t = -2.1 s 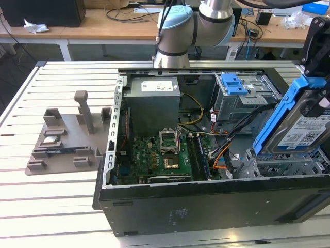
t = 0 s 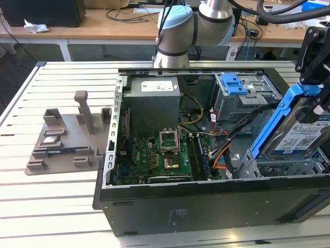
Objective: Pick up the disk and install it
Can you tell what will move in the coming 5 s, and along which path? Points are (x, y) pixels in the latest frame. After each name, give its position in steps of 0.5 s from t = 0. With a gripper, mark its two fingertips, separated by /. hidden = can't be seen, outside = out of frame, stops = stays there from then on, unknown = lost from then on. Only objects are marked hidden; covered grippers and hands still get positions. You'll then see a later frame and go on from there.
gripper: (297, 105)/(306, 119) (296, 106)/(305, 120) (296, 107)/(305, 120) (299, 102)/(309, 115) (298, 102)/(307, 116) (299, 103)/(308, 117) (299, 104)/(308, 117) (299, 104)/(308, 117) (298, 107)/(307, 120) (295, 111)/(303, 124) (292, 116)/(300, 129)

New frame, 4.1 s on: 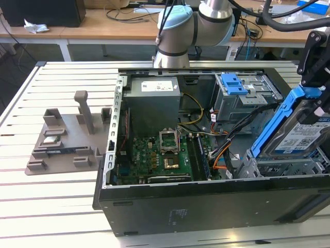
hard disk in blue caddy: (300, 125) (298, 127) (296, 129) (294, 132) (292, 134) (287, 141) (281, 150) (275, 158) (269, 166) stops
gripper: (298, 107)/(306, 120) (294, 112)/(302, 126) (291, 116)/(299, 129) (291, 117)/(298, 130) (291, 117)/(298, 131) (290, 116)/(300, 132) (290, 116)/(299, 132) (290, 116)/(299, 132) (290, 122)/(294, 128) (288, 129)/(289, 130) (288, 133)/(289, 134)

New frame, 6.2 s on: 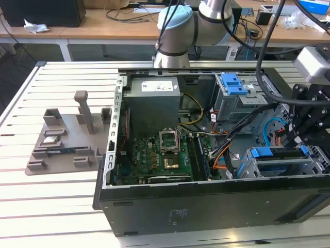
gripper: (289, 143)/(289, 143) (288, 146)/(288, 146) (287, 149)/(287, 149) (286, 151)/(286, 151) (286, 150)/(286, 151) (293, 142)/(293, 142) (306, 125)/(306, 126) (315, 114)/(315, 114) (321, 107)/(321, 107) (325, 101)/(326, 101) (325, 101)/(326, 101)

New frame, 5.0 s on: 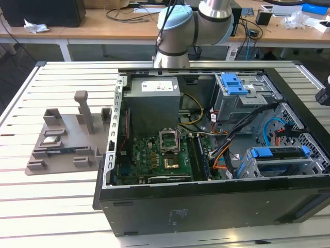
gripper: (325, 101)/(326, 101) (322, 97)/(329, 106) (322, 95)/outside (328, 96)/outside outside outside outside outside outside outside (324, 111)/outside

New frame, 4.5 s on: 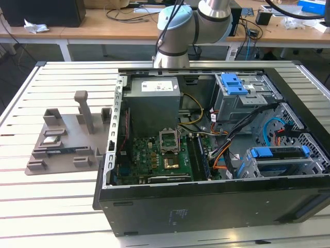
gripper: outside (324, 111)/outside (314, 109)/(322, 121) (311, 111)/(319, 122) (311, 111)/(319, 122) (310, 112)/(318, 123) (309, 113)/(317, 124) (309, 113)/(316, 125) (306, 117)/(313, 128) (299, 121)/(306, 132) (295, 122)/(301, 132)

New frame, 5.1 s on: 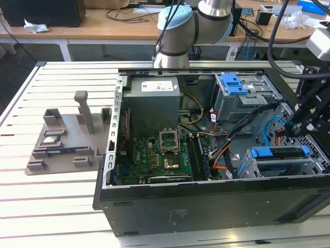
black power connector with colored wires: (289, 133) (289, 133) (289, 133) (288, 133) (288, 135) (289, 139) (289, 143) stops
gripper: (294, 122)/(301, 133) (294, 126)/(300, 137) (293, 127)/(300, 138) (295, 132)/(297, 134) (298, 135)/(299, 138) (297, 142)/(299, 145) (295, 143)/(297, 146) stops

